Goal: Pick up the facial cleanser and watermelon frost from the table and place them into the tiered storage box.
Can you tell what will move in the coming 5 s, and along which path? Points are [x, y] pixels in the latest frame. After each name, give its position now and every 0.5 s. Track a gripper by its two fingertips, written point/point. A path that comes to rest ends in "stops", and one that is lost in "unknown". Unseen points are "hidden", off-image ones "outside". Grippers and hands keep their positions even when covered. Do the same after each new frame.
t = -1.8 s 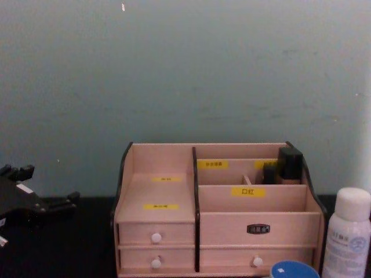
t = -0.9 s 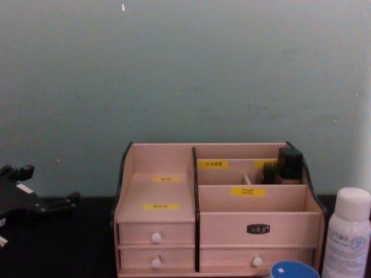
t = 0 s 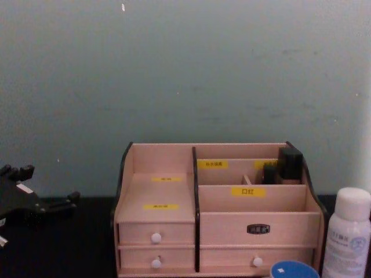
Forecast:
white spray bottle: [347, 243] [347, 243] [347, 243] [347, 243] [347, 243] [347, 243] [347, 243] [347, 243] [349, 239] [352, 228] [355, 218]
robot's right gripper: [362, 201]/outside [367, 206]/outside outside outside [360, 260]/outside [343, 251]/outside [324, 245]/[362, 224] [321, 247]/[359, 225] [324, 244]/[355, 226] [328, 241]/[350, 228] [340, 217]/[362, 205]

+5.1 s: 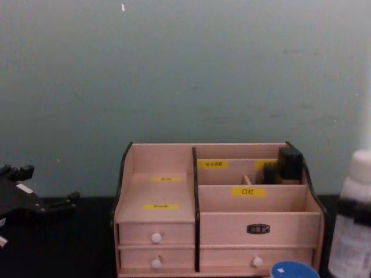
white spray bottle: [356, 215] [331, 175] [299, 140] [266, 124] [247, 123] [237, 128] [234, 133] [235, 134] [236, 132] [234, 129] [232, 139]
robot's right gripper: [344, 205]/[366, 194] [329, 151]/[350, 144] [284, 132]/[305, 126] [249, 111]/[271, 105] [232, 112]/[254, 107] [221, 119]/[243, 114] [219, 127]/[241, 121] [221, 129]/[242, 124] [222, 125]/[244, 120] [220, 121]/[242, 116] [219, 120]/[241, 115]

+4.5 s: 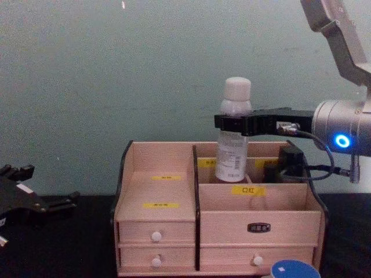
white spray bottle: [234, 129] [232, 139] [231, 148] [230, 158] [231, 162] [231, 166] [232, 167] stops
robot's right gripper: [220, 121]/[242, 116] [219, 120]/[241, 115] [218, 131]/[239, 125] [216, 149]/[237, 143] [217, 157]/[238, 150] [218, 158]/[238, 151] [211, 160]/[246, 148] [212, 150]/[248, 139] [229, 142]/[266, 130] [257, 186]/[291, 166] [276, 234]/[307, 206]

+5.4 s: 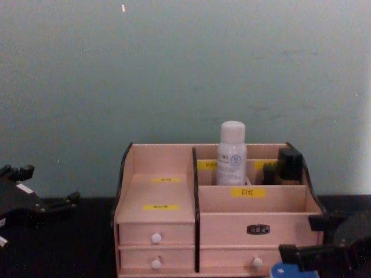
clear jar with blue lid: [293, 277] [293, 277] [293, 277] [293, 277] [293, 277] [293, 277] [293, 277] [293, 275] [278, 236] [243, 178] [204, 155]
robot's right gripper: [284, 252]/[312, 222] [286, 272]/[314, 240] outside/[313, 251] outside/[311, 258] outside/[308, 261] outside/[307, 262] outside/[303, 265] outside/[303, 259] [269, 228]/[290, 208] [234, 162]/[257, 147] [192, 144]/[217, 133]

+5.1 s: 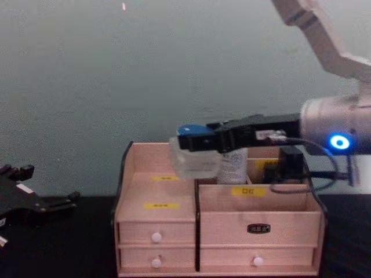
clear jar with blue lid: [196, 152] [167, 152] [164, 172] [166, 177] [167, 181] stops
robot's right gripper: [184, 141]/[209, 130] [154, 142]/[180, 132] [151, 165]/[177, 154] [153, 170]/[179, 159] [149, 173]/[183, 158] [150, 160]/[186, 147] [183, 95]/[221, 89] [275, 78]/[315, 76] [330, 131]/outside [337, 177]/outside [337, 178]/outside

